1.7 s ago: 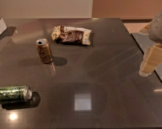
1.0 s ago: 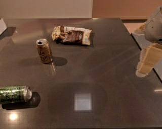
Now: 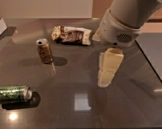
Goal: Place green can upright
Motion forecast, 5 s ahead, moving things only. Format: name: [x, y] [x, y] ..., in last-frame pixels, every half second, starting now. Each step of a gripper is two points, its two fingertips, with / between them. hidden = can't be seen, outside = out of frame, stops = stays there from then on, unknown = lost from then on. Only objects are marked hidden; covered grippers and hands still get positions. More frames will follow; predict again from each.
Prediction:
robot gripper: [103, 86]/[93, 39] [82, 98]/[76, 49] [64, 105]/[62, 56] [47, 108]/[47, 61] [28, 108]/[31, 66] [23, 110]/[26, 67] [23, 109]/[27, 67] [24, 107]/[28, 65] [19, 106]/[23, 65] [12, 109]/[18, 69] [5, 112]/[13, 73]

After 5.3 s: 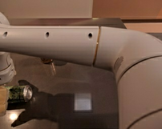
green can: [14, 95] [14, 94] [16, 92] [20, 87] [29, 78] [38, 70] [46, 66] [51, 65] [58, 66] [63, 67] [66, 69]
robot gripper: [1, 114]/[9, 75] [2, 110]/[8, 81] [5, 104]/[10, 82] [10, 97]/[15, 80] [19, 86]/[24, 69] [27, 77]/[33, 60] [36, 72]/[42, 54] [43, 69]/[49, 53] [50, 69]/[57, 54] [55, 69]/[62, 55] [58, 71]/[65, 57]

